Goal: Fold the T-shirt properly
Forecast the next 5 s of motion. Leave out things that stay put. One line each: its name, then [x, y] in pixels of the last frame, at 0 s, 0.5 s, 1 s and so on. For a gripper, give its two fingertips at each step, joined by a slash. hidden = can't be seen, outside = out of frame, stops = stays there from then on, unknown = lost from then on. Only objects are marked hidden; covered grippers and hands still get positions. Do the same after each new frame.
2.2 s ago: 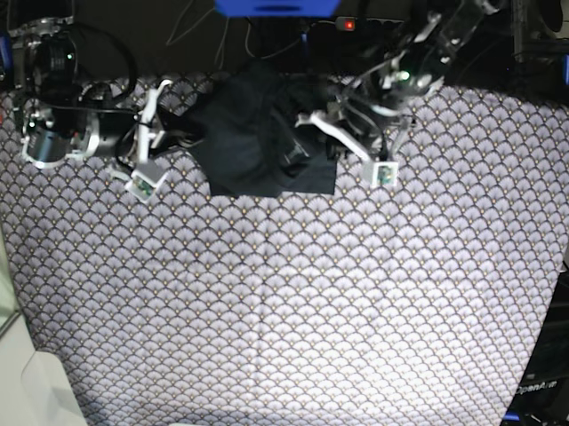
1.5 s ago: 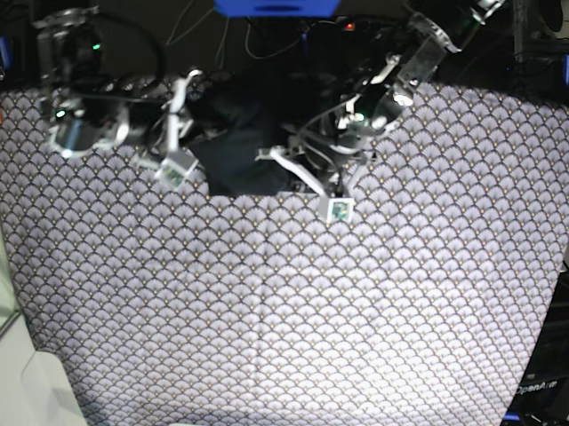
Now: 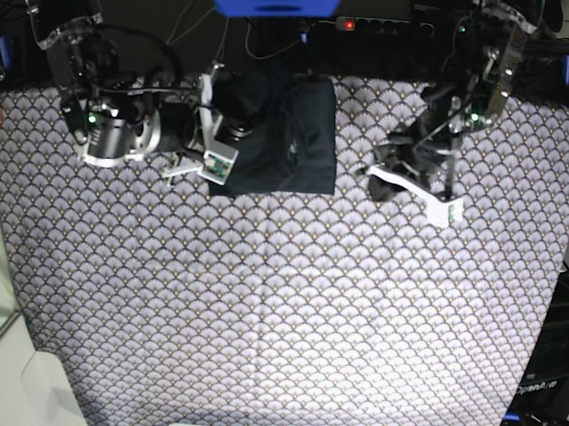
robot's left gripper: [370, 196]/[367, 197] [340, 192]/[318, 194] [341, 177]/[322, 180] [334, 161]/[315, 164] [321, 176]/[301, 178] [302, 165]/[282, 167] [295, 161]/[287, 161] [293, 170]/[292, 170] [311, 194]/[309, 194] [328, 200]/[326, 200] [324, 202]/[322, 202]
robot's right gripper: [248, 128]/[247, 130] [212, 170]/[207, 177] [180, 194]/[175, 201] [180, 196]/[175, 203] [183, 199]/[177, 206] [182, 205]/[177, 212] [182, 204]/[177, 212] [182, 205]/[177, 212] [182, 203]/[177, 210] [186, 203]/[181, 209] [218, 174]/[215, 178]

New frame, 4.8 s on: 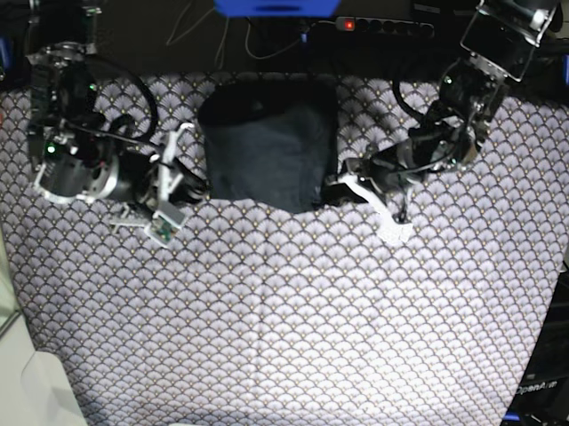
robot's left gripper: [324, 201]/[322, 201] [323, 202]/[322, 202] [316, 212]/[314, 212] [314, 204]/[313, 204] [314, 199]/[313, 199] [317, 196]/[316, 196] [317, 191]/[315, 191] [318, 193]/[316, 193] [317, 201]/[316, 201] [323, 191]/[322, 191] [324, 196]/[307, 192]
robot's right gripper: [205, 190]/[200, 196] [223, 157]/[220, 161] [236, 122]/[233, 125] [252, 93]/[250, 96] [258, 84]/[256, 88] [218, 125]/[216, 129] [200, 165]/[197, 169] [242, 133]/[239, 136] [242, 129]/[240, 132] [231, 136]/[228, 139] [233, 137]/[230, 140]

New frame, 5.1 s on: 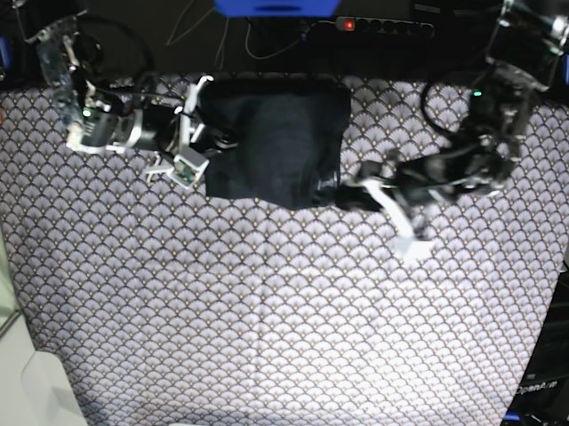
black T-shirt: [274, 140] [274, 140] [274, 140] [274, 140] [275, 139] [274, 139] [274, 139] [274, 139] [269, 143] [258, 154] [246, 164]
robot's left gripper: [346, 203]/[330, 200] [393, 172]/[378, 173] [415, 166]/[401, 169] [394, 160]/[380, 162] [383, 164]/[369, 167] [316, 197]/[300, 196] [324, 186]/[306, 187] [307, 190]/[290, 189] [329, 153]/[312, 152] [331, 154]/[314, 156] [276, 200]/[259, 201]
robot's right gripper: [235, 139]/[233, 143] [259, 134]/[256, 139] [285, 129]/[283, 133] [273, 123]/[270, 127] [264, 132]/[262, 136] [212, 138]/[210, 142] [155, 143]/[152, 145] [141, 140]/[138, 143] [153, 128]/[150, 130] [153, 128]/[150, 130] [151, 122]/[148, 124]

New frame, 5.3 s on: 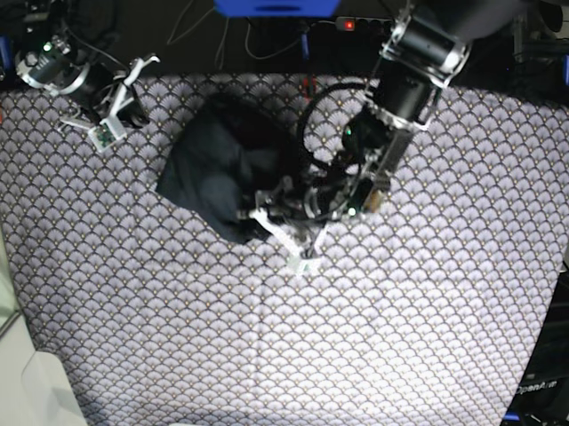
black T-shirt: [239, 170] [240, 171] [241, 171] [239, 175] [234, 188] [233, 200] [232, 198] [231, 199] [232, 194] stops
robot's left gripper: [263, 223]/[245, 224] [312, 216]/[294, 217] [325, 161]/[308, 164] [283, 168]/[267, 172] [270, 206]/[253, 211] [273, 230]/[257, 236] [293, 206]/[276, 210] [282, 217]/[266, 222] [304, 219]/[286, 222] [350, 137]/[349, 137] [354, 45]/[354, 45]
robot's right gripper: [148, 121]/[145, 123] [142, 146]/[139, 148] [115, 203]/[111, 205] [154, 197]/[151, 199] [170, 162]/[167, 165] [172, 143]/[169, 146] [148, 172]/[145, 174] [188, 145]/[185, 147] [158, 130]/[155, 132] [85, 91]/[83, 91] [66, 30]/[65, 30]

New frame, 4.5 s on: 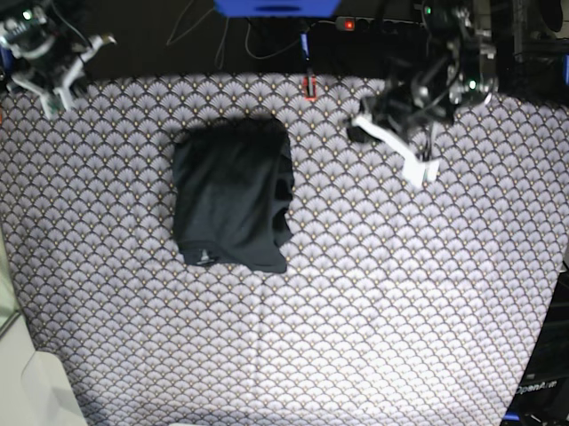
robot's left gripper: [350, 137]/[349, 137] [354, 45]/[354, 45] [326, 66]/[326, 66] [276, 193]/[275, 193] [247, 271]/[247, 271] [243, 244]/[243, 244] [239, 242]/[239, 242] [281, 260]/[281, 260] [397, 133]/[397, 133] [403, 47]/[403, 47] [401, 11]/[401, 11]
robot's right gripper: [85, 91]/[83, 91] [66, 30]/[65, 30] [91, 17]/[90, 17] [92, 15]/[91, 15] [92, 14]/[90, 14] [89, 20]/[87, 20] [89, 23]/[88, 23] [89, 23]/[88, 23] [94, 28]/[92, 28] [96, 20]/[94, 20] [113, 1]/[112, 1]

